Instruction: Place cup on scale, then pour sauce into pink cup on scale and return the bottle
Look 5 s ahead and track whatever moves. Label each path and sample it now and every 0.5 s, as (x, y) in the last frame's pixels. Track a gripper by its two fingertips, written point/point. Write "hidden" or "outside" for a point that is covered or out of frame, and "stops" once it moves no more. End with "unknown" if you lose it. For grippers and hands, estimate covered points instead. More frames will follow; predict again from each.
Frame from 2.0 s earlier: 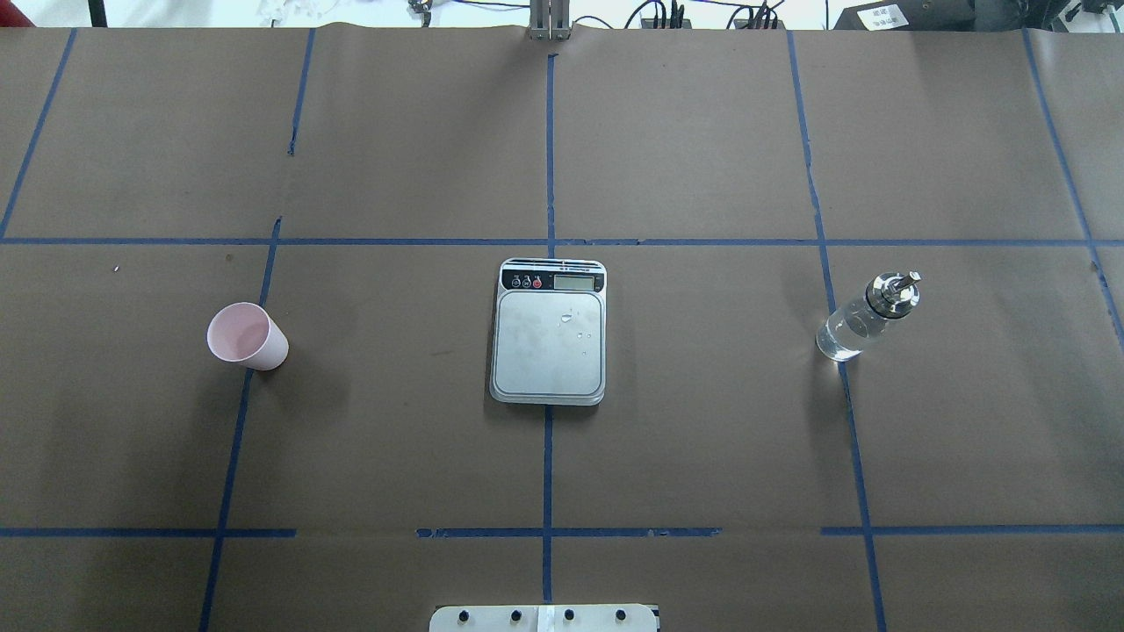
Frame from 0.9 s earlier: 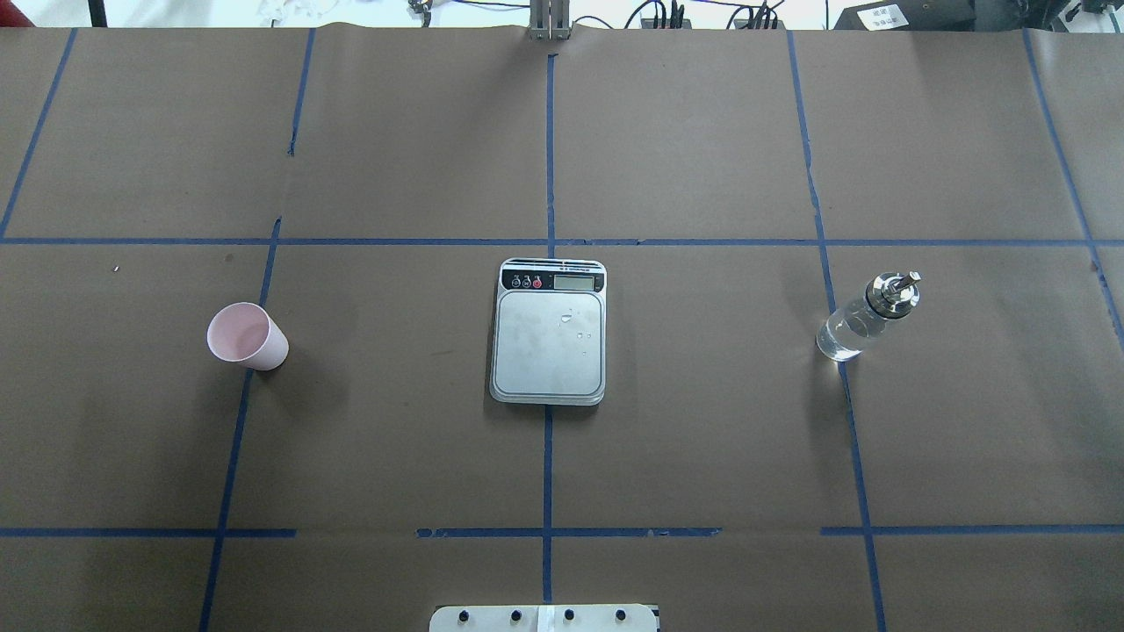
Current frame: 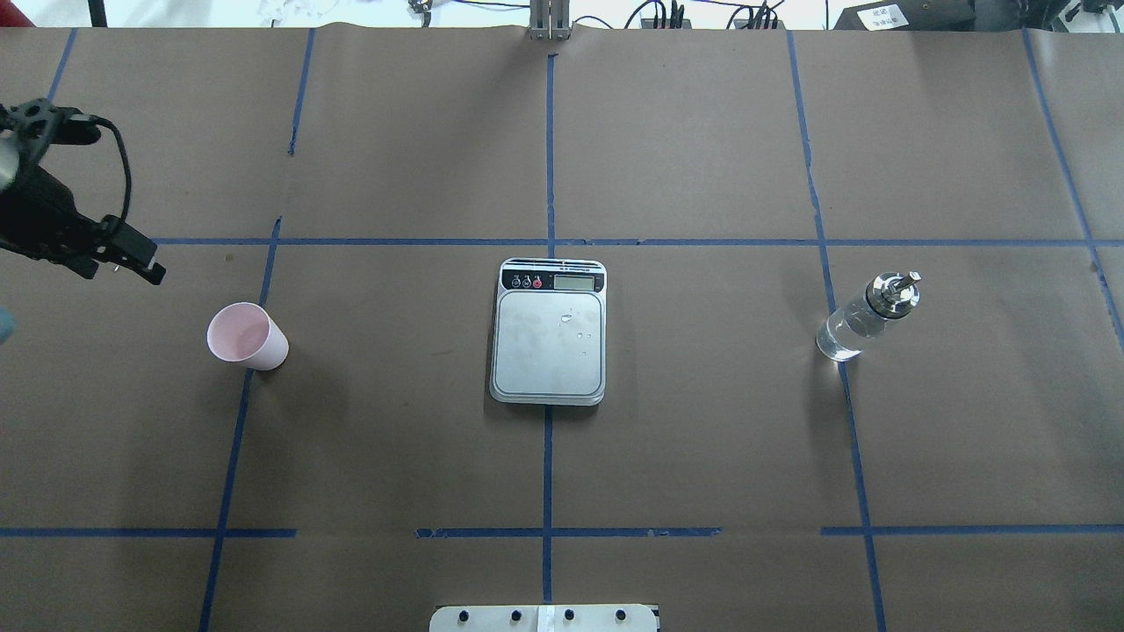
pink cup: (248, 335) (248, 335) (248, 335) (248, 335) (256, 327) (359, 322) (467, 318) (547, 314) stops
robot's left gripper: (88, 269)/(151, 275) (151, 310)/(213, 317) (177, 328)/(230, 336) (201, 337)/(221, 340) (223, 327)/(224, 327) (311, 276)/(313, 276) (475, 311)/(477, 310) (516, 316)/(518, 315) (506, 320)/(526, 317) (510, 317)/(535, 313) (504, 306)/(529, 301)
robot's right gripper: outside outside outside outside outside outside outside outside outside outside (1076, 265)/(1122, 247)

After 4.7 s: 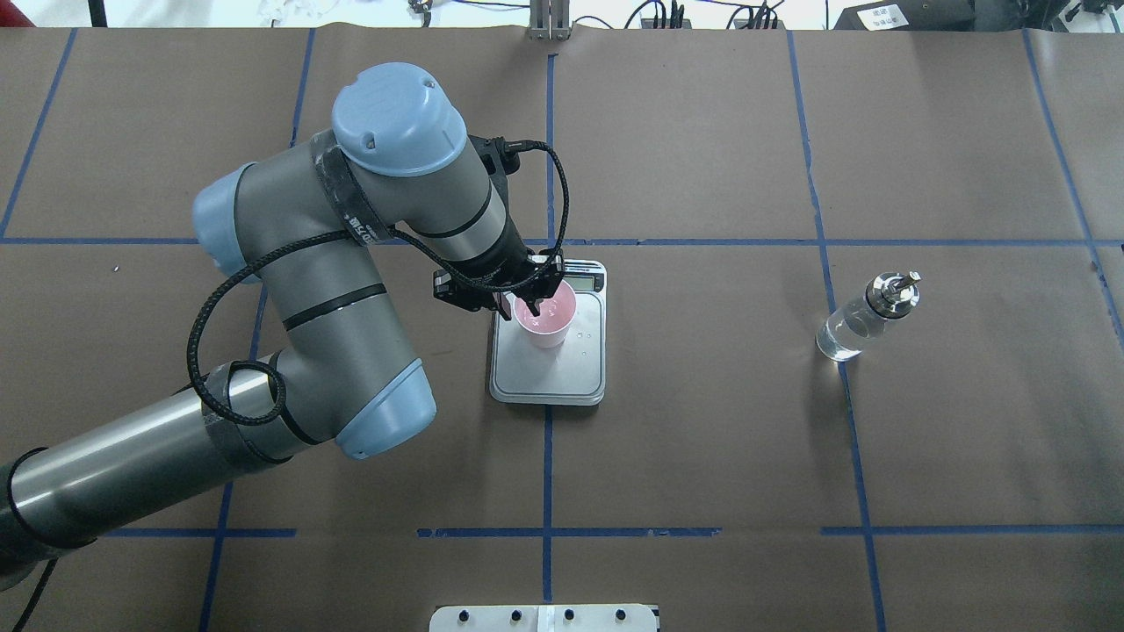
robot's left gripper: (508, 312)/(534, 308) (501, 303)/(527, 298) (500, 301)/(526, 296) (499, 301)/(525, 296) (497, 298)/(523, 294) (481, 299)/(506, 294) (471, 297)/(496, 293) (465, 294)/(491, 289) stops
robot's right gripper: outside (1036, 274)/(1084, 260) (984, 280)/(1036, 270) (946, 284)/(1010, 272) (907, 320)/(974, 307) (883, 348)/(954, 332) (856, 347)/(927, 341) (841, 347)/(910, 346) (832, 341)/(900, 341) stops

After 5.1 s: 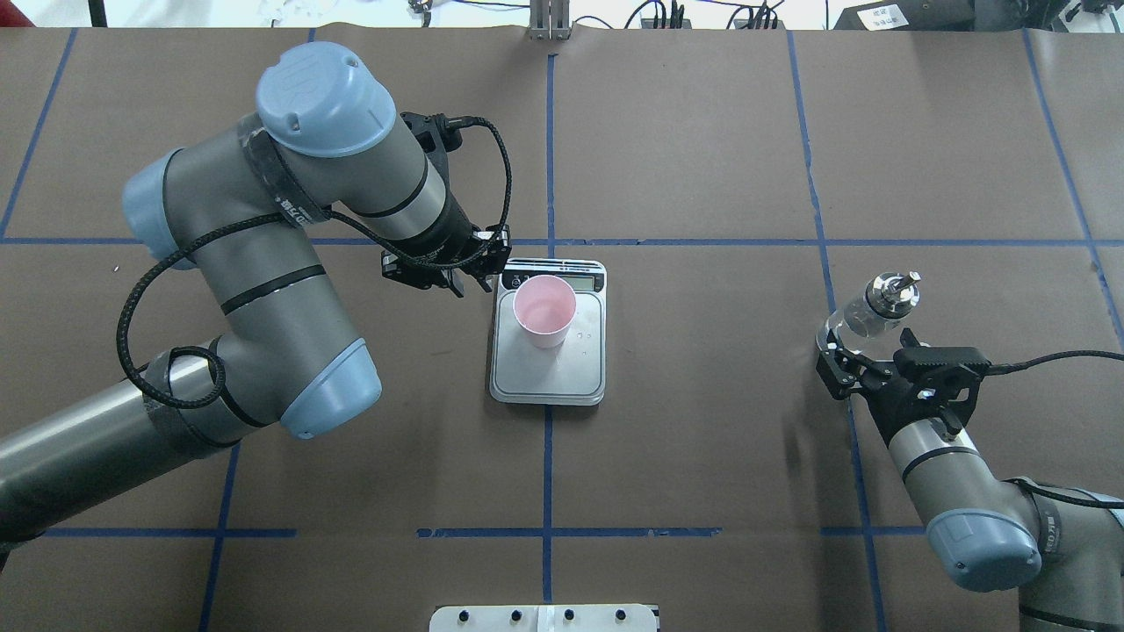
clear glass bottle with metal spout: (866, 318) (866, 318) (866, 318) (866, 318) (857, 309) (849, 301) (839, 292) (810, 281) (720, 287) (702, 291) (694, 284)
robot's left gripper: (461, 288)/(486, 283) (459, 289)/(484, 284) (455, 291)/(480, 286) (456, 290)/(481, 285) (455, 290)/(480, 284) (454, 288)/(479, 282) (439, 285)/(464, 280) (369, 247)/(394, 244) (293, 207)/(318, 207) (242, 191)/(267, 193) (186, 185)/(211, 191)
robot's right gripper: (833, 333)/(902, 332) (827, 331)/(894, 331) (825, 328)/(892, 328) (822, 316)/(889, 317) (825, 307)/(887, 308) (816, 286)/(863, 286) (808, 279)/(857, 275) (759, 270)/(812, 261) (704, 291)/(753, 275) (686, 291)/(725, 266) (681, 288)/(713, 258)

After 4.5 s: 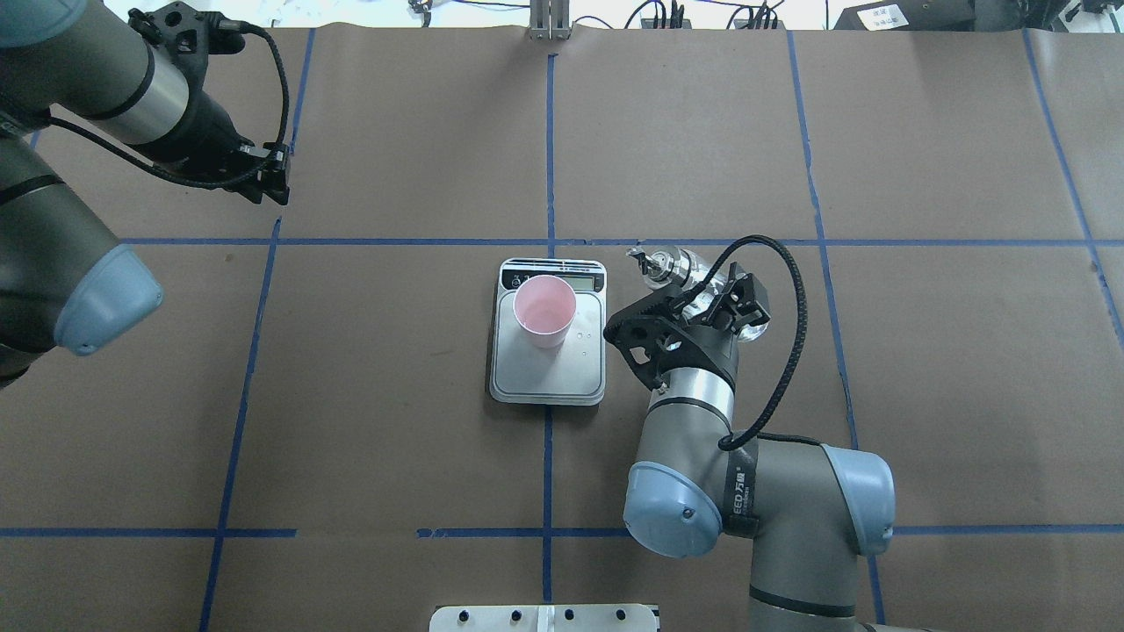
clear glass bottle with metal spout: (702, 291) (695, 285) (687, 278) (680, 272) (680, 262) (680, 254) (682, 245) (685, 232) (707, 229) (713, 252) (748, 269)
robot's left gripper: (247, 192)/(271, 194) (189, 185)/(214, 190) (173, 184)/(198, 190) stops
robot's right gripper: (688, 291)/(728, 267) (682, 289)/(714, 259) (675, 278)/(698, 247) (682, 271)/(699, 238) (685, 260)/(697, 226) (690, 249)/(694, 214) (694, 236)/(692, 201) (702, 225)/(701, 188) (720, 225)/(730, 186) (701, 248)/(740, 221) (694, 265)/(745, 250)

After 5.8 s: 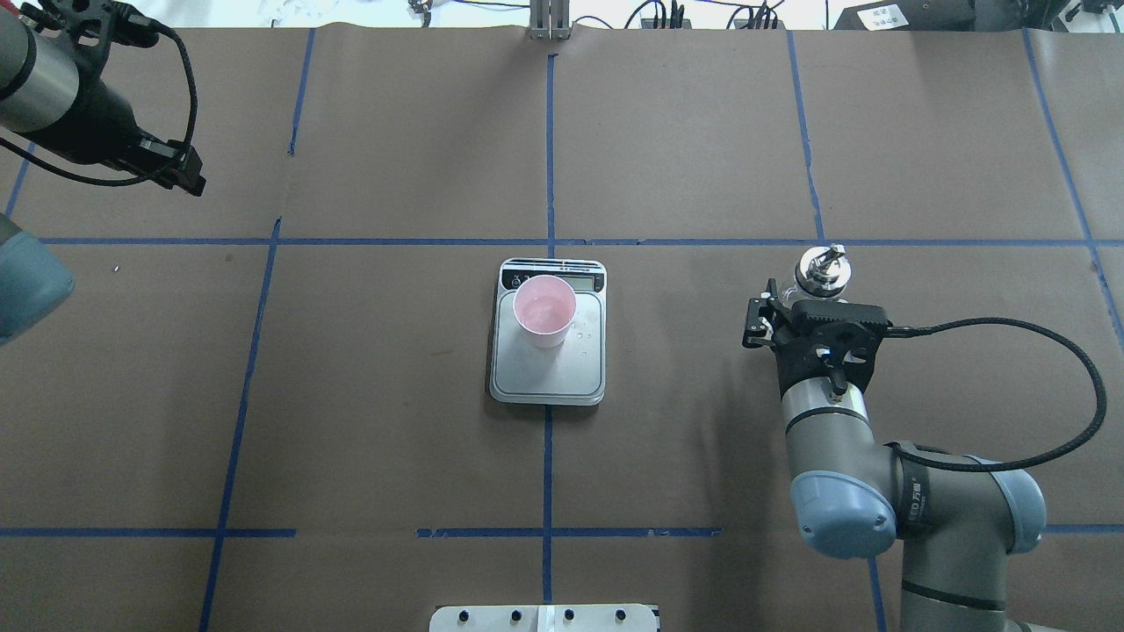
clear glass bottle with metal spout: (806, 295) (841, 311) (845, 318) stops
robot's left gripper: (172, 181)/(199, 187) (171, 181)/(200, 188) (171, 180)/(202, 188) (171, 180)/(202, 188) (171, 180)/(202, 188) (171, 179)/(202, 187) (170, 178)/(202, 186) (166, 179)/(198, 186) (166, 179)/(197, 187) (131, 162)/(162, 171) (46, 132)/(76, 144)
robot's right gripper: (770, 284)/(821, 287) (810, 296)/(859, 304) (810, 302)/(858, 310) (811, 304)/(858, 312) (803, 304)/(868, 315) (803, 313)/(872, 322) (815, 347)/(886, 353) (842, 367)/(914, 372) (903, 377)/(973, 382) (931, 365)/(1003, 368) (972, 325)/(1046, 326)

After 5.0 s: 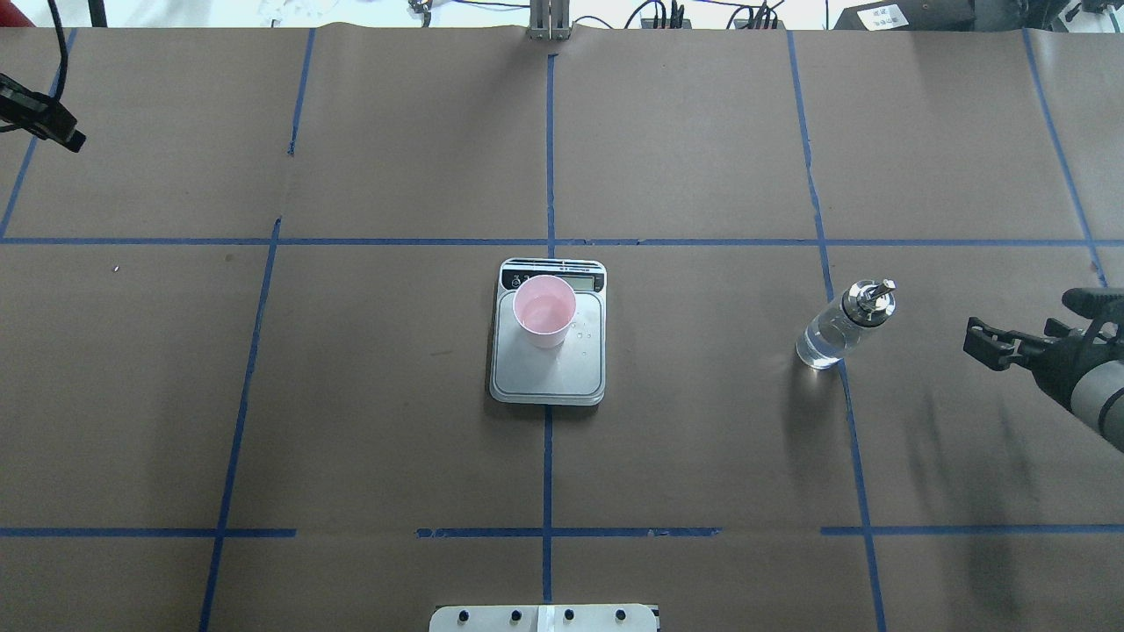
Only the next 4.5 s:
robot's left gripper: (47, 132)/(77, 144) outside outside outside outside outside outside outside outside outside
robot's right gripper: (972, 325)/(1045, 326) (1017, 274)/(1090, 275) (1113, 226)/outside outside outside outside outside outside stops

